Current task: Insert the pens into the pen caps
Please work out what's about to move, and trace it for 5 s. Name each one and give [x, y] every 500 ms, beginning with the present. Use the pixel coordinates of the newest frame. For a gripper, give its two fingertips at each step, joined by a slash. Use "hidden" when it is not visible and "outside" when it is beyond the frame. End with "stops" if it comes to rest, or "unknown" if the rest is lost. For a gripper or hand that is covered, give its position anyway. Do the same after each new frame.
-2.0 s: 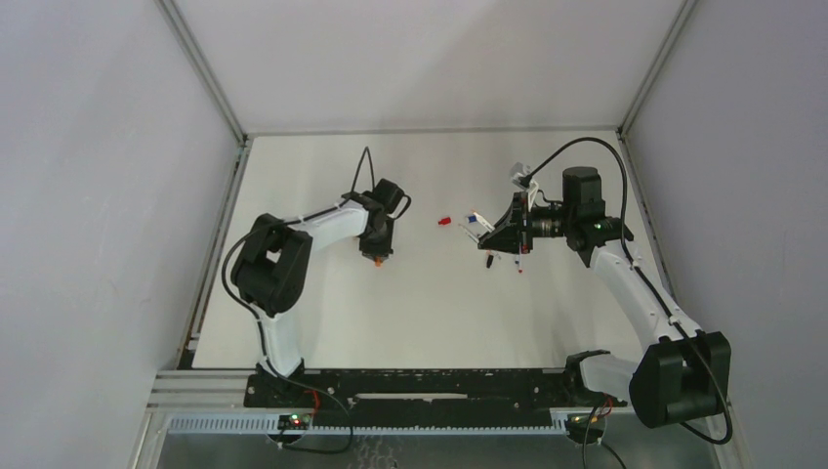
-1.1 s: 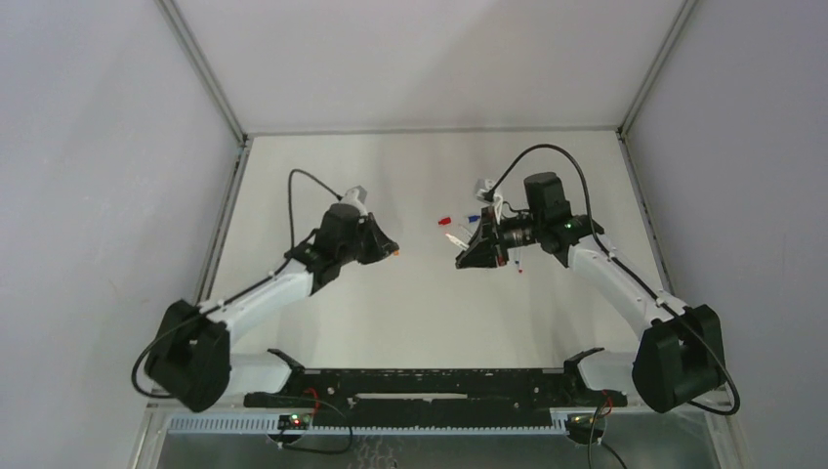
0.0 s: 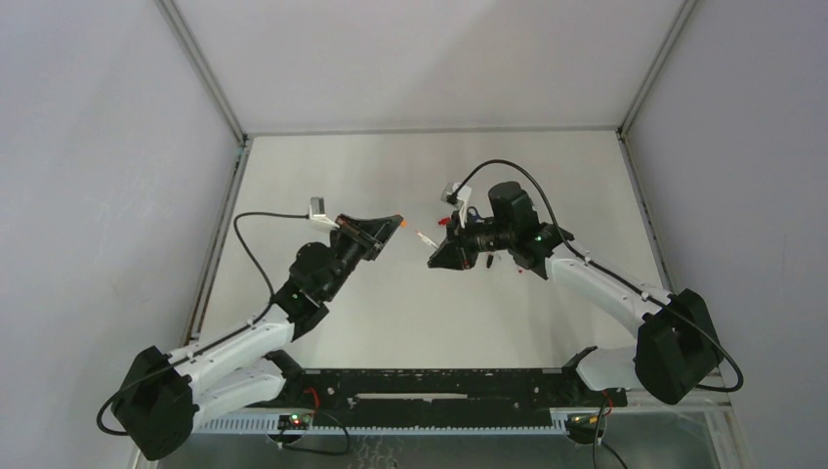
orange pen cap: [401, 223] [407, 224] [409, 225] [411, 225] [410, 224] [409, 223] [412, 225] [415, 228] [420, 228] [424, 225] [430, 220]
robot's left gripper: [398, 217]/[398, 217] [403, 220]/[403, 220] [406, 220]/[406, 220] [407, 221]/[407, 221] [401, 215]/[401, 215] [403, 217]/[403, 217] [408, 220]/[408, 220] [412, 222]/[412, 222] [417, 224]/[417, 224] [424, 222]/[424, 222] [433, 211]/[433, 211]

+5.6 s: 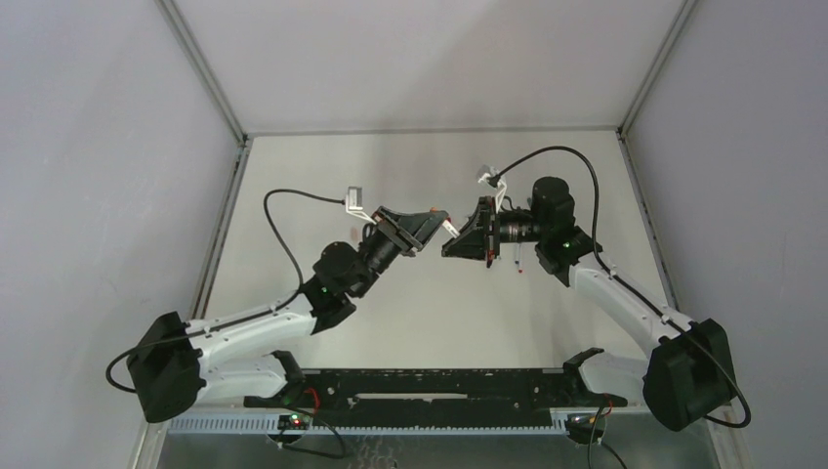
orange pen cap: [437, 214] [437, 222] [437, 234] [439, 241] [440, 242] [439, 238] [440, 233] [447, 231] [468, 225] stops
white marker with orange tip: [457, 234] [455, 239] [455, 248] [456, 254] [457, 254] [456, 251] [455, 247] [460, 246] [478, 244] stops
robot's left gripper: [440, 214]/[443, 212] [425, 217]/[435, 218] [414, 214]/[425, 221] [430, 221]/[437, 230] [437, 227]/[440, 230] [439, 222]/[439, 222] [436, 219]/[436, 219] [447, 218]/[447, 218] [472, 213]/[473, 213] stops
robot's right gripper: [443, 253]/[443, 250] [445, 260]/[445, 257] [446, 272]/[445, 269] [447, 274]/[445, 271] [447, 276]/[446, 272] [445, 269]/[444, 266] [444, 264]/[445, 260] [450, 263]/[452, 260] [461, 264]/[461, 262] stops

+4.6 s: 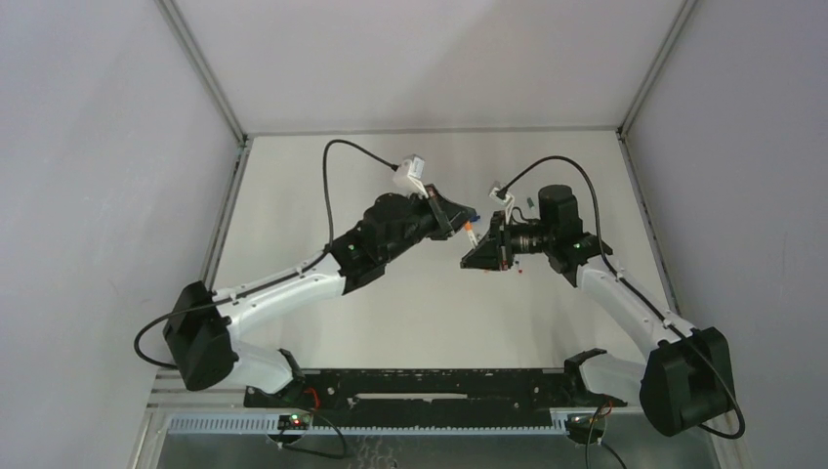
orange pen cap: [467, 225] [473, 227] [479, 227] [483, 236] [484, 243] [479, 248] [467, 241] [464, 237] [473, 226] [483, 196] hidden
white marker with orange tip: [477, 245] [481, 246] [486, 248] [490, 258] [491, 264] [488, 268] [477, 259] [474, 255] [482, 245] [499, 216] [524, 217]
robot's left gripper: [474, 215]/[474, 215] [478, 217]/[479, 217] [486, 215]/[486, 215] [491, 221]/[491, 221] [490, 234]/[491, 234] [492, 241]/[492, 241] [465, 260]/[472, 260] [443, 277]/[452, 283] [402, 250]/[418, 275] [396, 248]/[416, 269] [391, 253]/[411, 272]
robot's right gripper: [461, 263]/[462, 260] [466, 265]/[466, 263] [467, 261]/[468, 259] [472, 267]/[473, 266] [473, 277]/[474, 275] [478, 285]/[479, 282] [462, 268]/[463, 264] [459, 269]/[458, 264] [465, 276]/[464, 272] [495, 217]/[498, 216] [523, 222]/[527, 221]

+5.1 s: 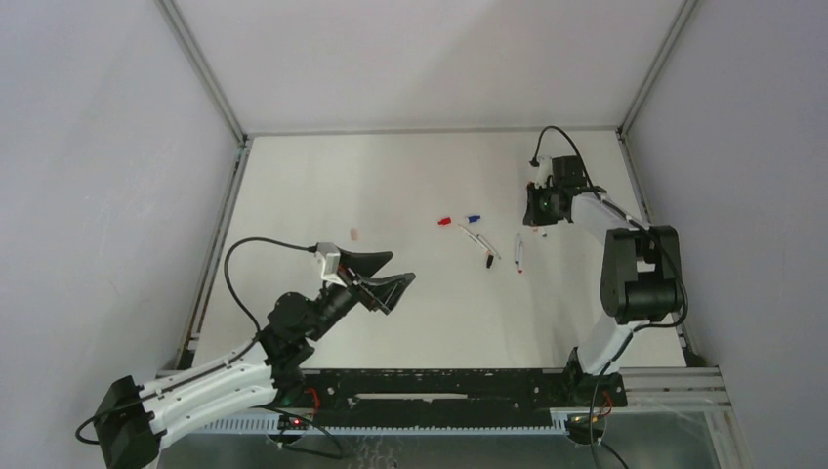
robot's right gripper: [525, 221]/[529, 221] [528, 230]/[533, 229] [529, 232]/[533, 231] [528, 233]/[534, 232] [528, 231]/[536, 230] [522, 210]/[531, 206] [484, 227]/[489, 220] [469, 240]/[473, 236] [473, 244]/[478, 240] stops

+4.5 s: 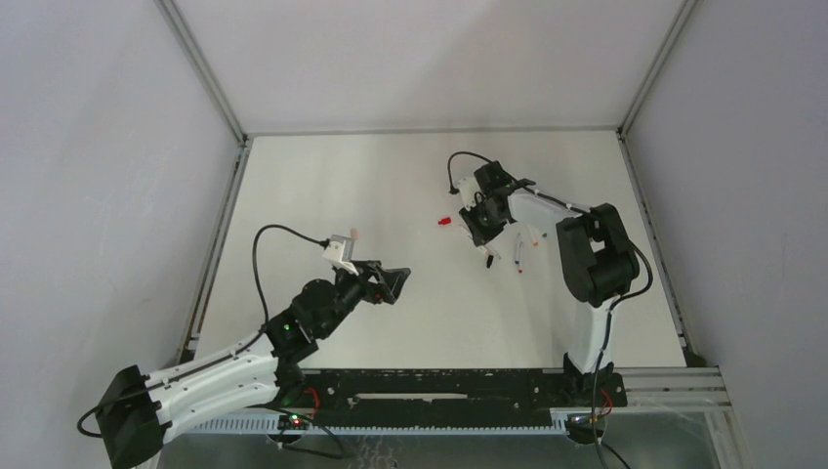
white pen with pale pink tip: [474, 238] [471, 239] [463, 236] [449, 235] [439, 245] [433, 254] [432, 248] [431, 242] [433, 238] [435, 236] [441, 234]
robot's left gripper: [381, 261]/[407, 268] [383, 260]/[409, 266] [398, 265]/[418, 268] [408, 254]/[419, 255] [418, 237]/[424, 238] [427, 236]/[427, 236] [422, 225]/[423, 225] [423, 221]/[423, 221] [424, 220]/[424, 220] [404, 228]/[406, 229] [361, 233]/[381, 231]
robot's right gripper: [474, 244]/[479, 241] [474, 246]/[477, 244] [466, 252]/[468, 250] [454, 239]/[455, 238] [440, 254]/[440, 252] [436, 261]/[436, 259] [432, 269]/[431, 264] [425, 263]/[424, 260] [422, 261]/[422, 260] [433, 261]/[433, 259] [442, 256]/[442, 254]

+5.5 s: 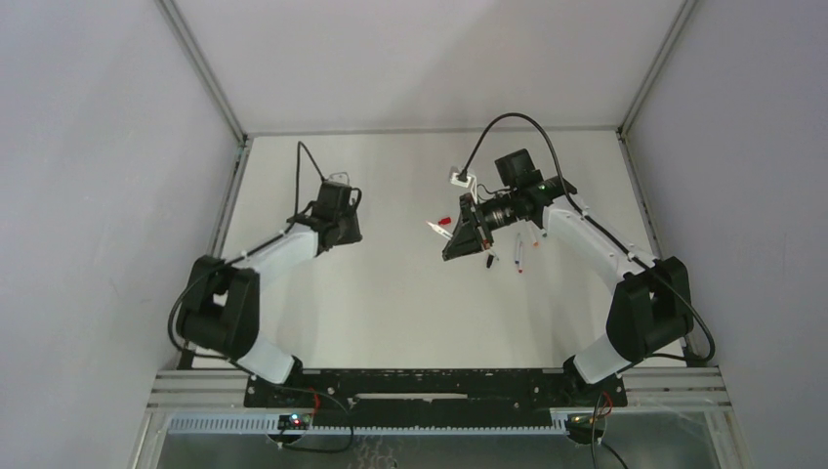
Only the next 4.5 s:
white pen with pale pink tip: [446, 234] [446, 234] [446, 234] [450, 232] [459, 225] [464, 222] stops
pale pink pen cap: hidden hidden [353, 234] [365, 243] [397, 265] hidden [406, 276] [410, 274] [408, 270] [408, 267]
robot's left gripper: [348, 235]/[357, 234] [349, 230]/[356, 229] [352, 233]/[356, 233] [356, 234]/[357, 234] [401, 262]/[402, 263] [402, 268]/[411, 278] [405, 256]/[409, 257] [412, 282]/[412, 282] [405, 274]/[405, 274] [398, 260]/[398, 260]
robot's right gripper: [445, 256]/[445, 254] [445, 257]/[445, 254] [445, 257]/[445, 255] [445, 258]/[445, 256] [453, 248]/[453, 246] [459, 243]/[459, 241] stops

